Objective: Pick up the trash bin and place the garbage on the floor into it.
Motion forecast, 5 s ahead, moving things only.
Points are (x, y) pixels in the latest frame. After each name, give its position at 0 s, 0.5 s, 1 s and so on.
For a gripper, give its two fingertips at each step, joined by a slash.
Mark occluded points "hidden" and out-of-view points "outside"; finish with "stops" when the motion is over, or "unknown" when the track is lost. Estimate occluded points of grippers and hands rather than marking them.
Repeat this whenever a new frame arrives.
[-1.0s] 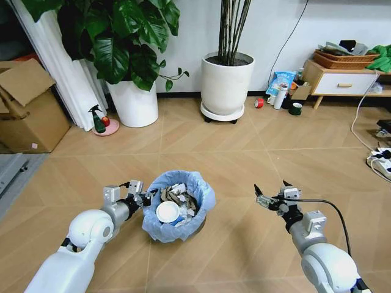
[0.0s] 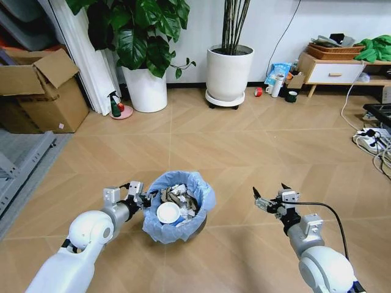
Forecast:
trash bin with blue liner: (179, 208) (179, 207) (178, 207) (179, 206) (179, 206) (174, 205) (160, 204) (147, 202) (138, 205) (134, 210) (131, 212)
robot's left gripper: (157, 192)/(157, 192) (156, 192)/(156, 192) (156, 191)/(156, 191) (156, 191)/(156, 191) (157, 191)/(157, 191) (157, 190)/(157, 190) (154, 190)/(155, 190) (131, 194)/(131, 194) (108, 204)/(108, 204) (106, 211)/(106, 211) (101, 210)/(112, 205)
robot's right gripper: (280, 184)/(255, 188) (279, 184)/(255, 188) (279, 185)/(255, 188) (279, 185)/(254, 188) (278, 188)/(254, 192) (277, 189)/(253, 193) (282, 189)/(258, 193) (287, 192)/(262, 194) (289, 192)/(264, 194) (290, 191)/(265, 193) (292, 189)/(266, 191)

